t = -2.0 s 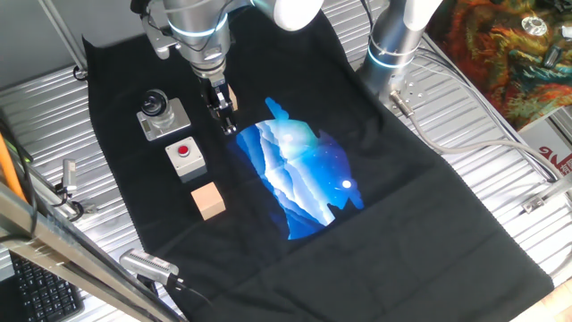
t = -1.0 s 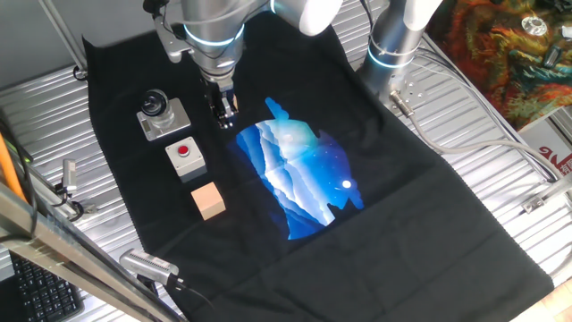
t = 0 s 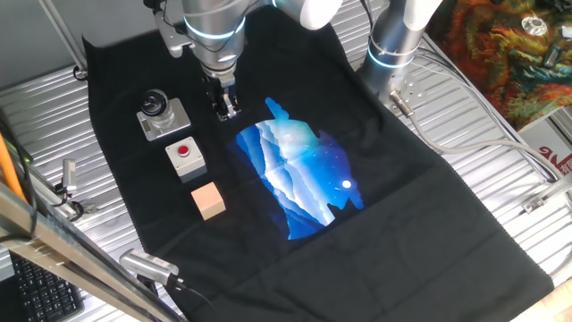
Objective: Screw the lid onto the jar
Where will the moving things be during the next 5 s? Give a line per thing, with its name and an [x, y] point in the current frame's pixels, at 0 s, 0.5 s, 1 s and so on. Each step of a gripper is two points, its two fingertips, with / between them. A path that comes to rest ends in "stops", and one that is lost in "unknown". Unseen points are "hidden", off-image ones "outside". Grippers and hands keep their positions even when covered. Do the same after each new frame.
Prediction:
robot gripper: [222, 120]/[237, 115] [222, 119]/[237, 114] [204, 124]/[219, 119] [187, 130]/[201, 124] [162, 136]/[177, 130] [155, 135]/[169, 128] [143, 136]/[157, 129] [142, 131]/[155, 124] [141, 128]/[154, 121] [141, 124]/[154, 118] [141, 121]/[154, 114]

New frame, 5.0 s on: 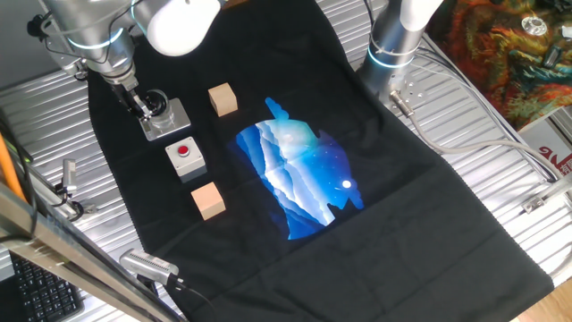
robot gripper: [141, 121]/[154, 114] [141, 115]/[154, 109] [142, 115]/[153, 109] [140, 119]/[150, 114] [143, 120]/[153, 115] [149, 120]/[159, 115] [154, 120]/[164, 115] [156, 119]/[165, 115] [154, 116]/[164, 112] [153, 114]/[164, 109] [153, 111]/[164, 107]

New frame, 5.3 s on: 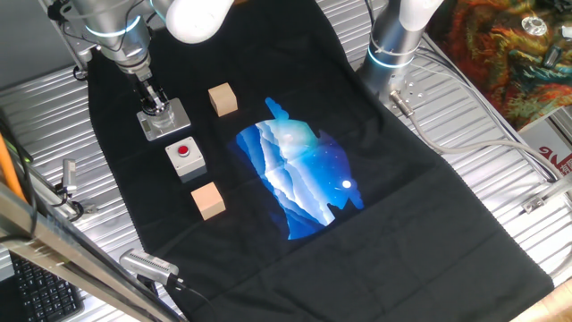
robot gripper: [153, 110]/[164, 106] [152, 114]/[164, 109] [150, 122]/[162, 116] [151, 125]/[162, 119] [155, 127]/[166, 120] [160, 129]/[170, 122] [161, 128]/[171, 121] [159, 124]/[169, 117] [157, 119]/[166, 112] [155, 111]/[165, 105] [155, 108]/[165, 102]

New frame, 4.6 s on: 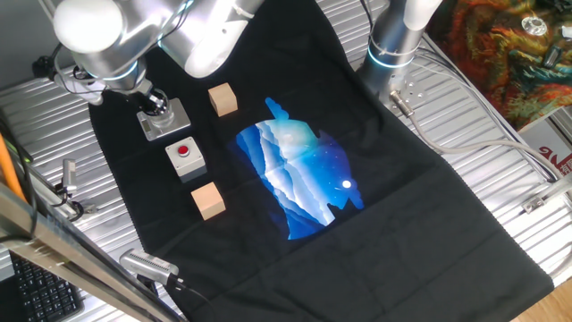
black jar lid: [154, 103] [154, 103] [154, 102] [154, 101] [153, 98] [153, 96] [153, 94] stops
robot gripper: [155, 110]/[164, 104] [156, 107]/[165, 101] [154, 107]/[164, 100] [154, 106]/[164, 99] [151, 104]/[163, 97] [149, 101]/[161, 94] [148, 95]/[161, 89] [146, 90]/[160, 85] stops

